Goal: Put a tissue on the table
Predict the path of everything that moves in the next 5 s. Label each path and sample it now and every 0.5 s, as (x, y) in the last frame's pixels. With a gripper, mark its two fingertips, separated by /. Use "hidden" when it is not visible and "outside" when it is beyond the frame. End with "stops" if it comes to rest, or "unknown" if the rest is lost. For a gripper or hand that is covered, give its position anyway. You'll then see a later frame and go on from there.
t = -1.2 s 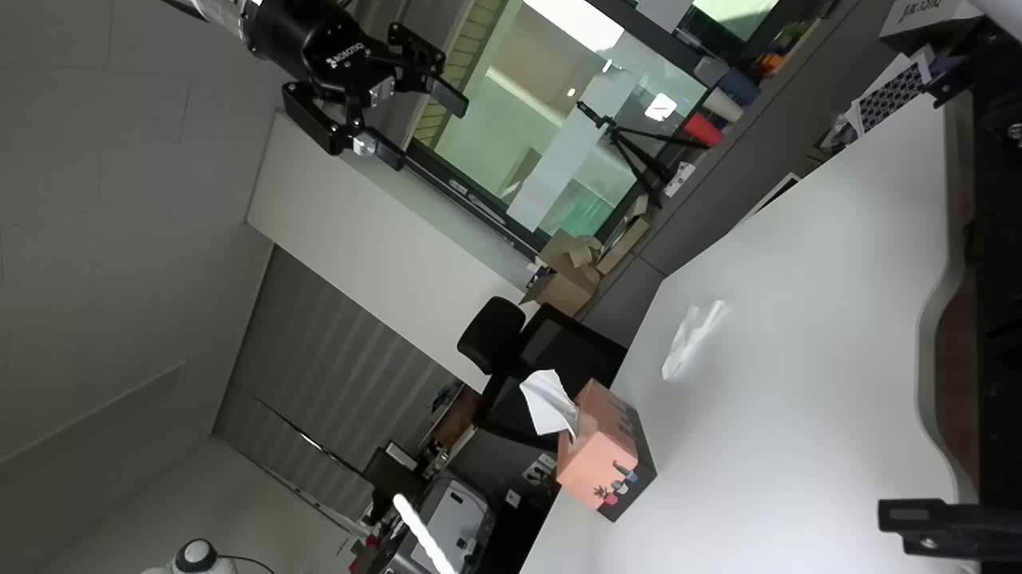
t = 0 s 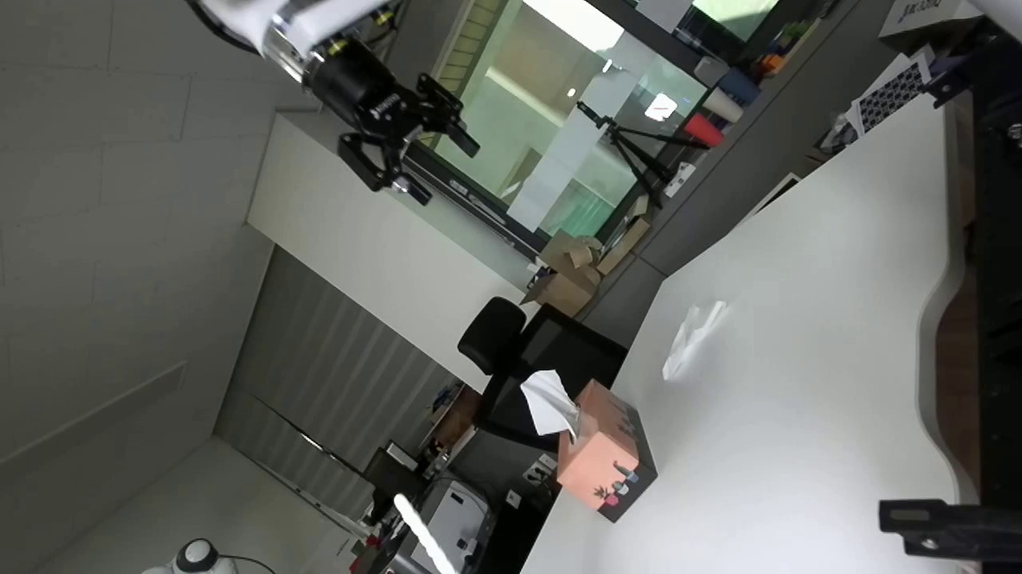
black two-finger gripper: (476, 151)/(426, 201) (536, 231)/(500, 274) (559, 281)/(523, 321) (560, 301)/(525, 341) (557, 318)/(524, 358) (554, 333)/(523, 373) (547, 336)/(515, 373) (541, 351)/(510, 383) (541, 368)/(511, 393) (552, 382)/(525, 400) (544, 383)/(530, 393)

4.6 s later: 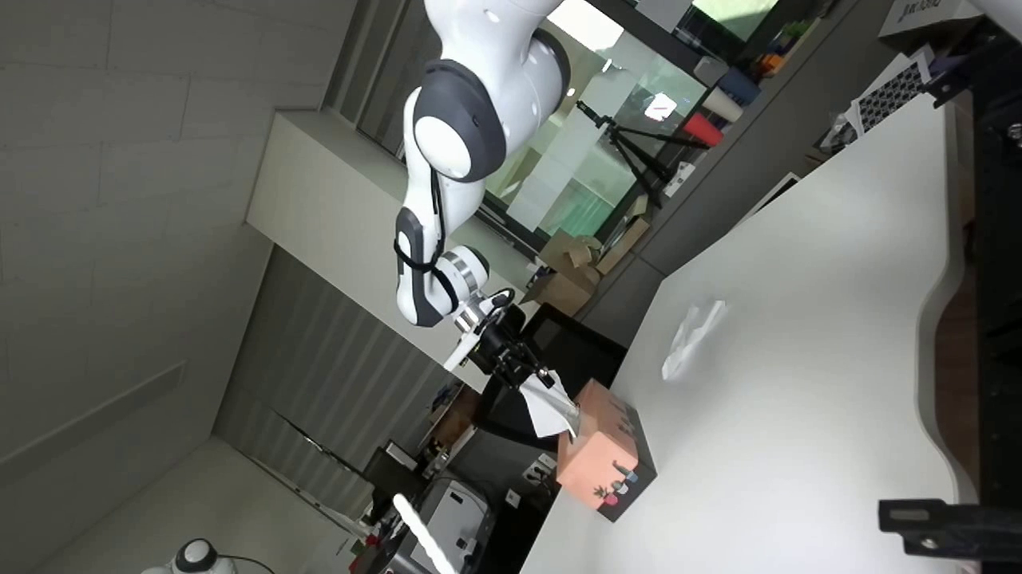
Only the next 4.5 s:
white tissue: (549, 402) (548, 402) (544, 399) (532, 365) (547, 301) (613, 285) (667, 281) (691, 296) (697, 306) (703, 317)
black two-finger gripper: (552, 383)/(532, 397) (542, 384)/(530, 392) (528, 378)/(524, 382) (503, 330)/(500, 333) (533, 270)/(530, 273) (597, 253)/(595, 256) (634, 251)/(632, 254) (649, 269)/(646, 273) (635, 281)/(625, 291) (621, 293)/(604, 309)

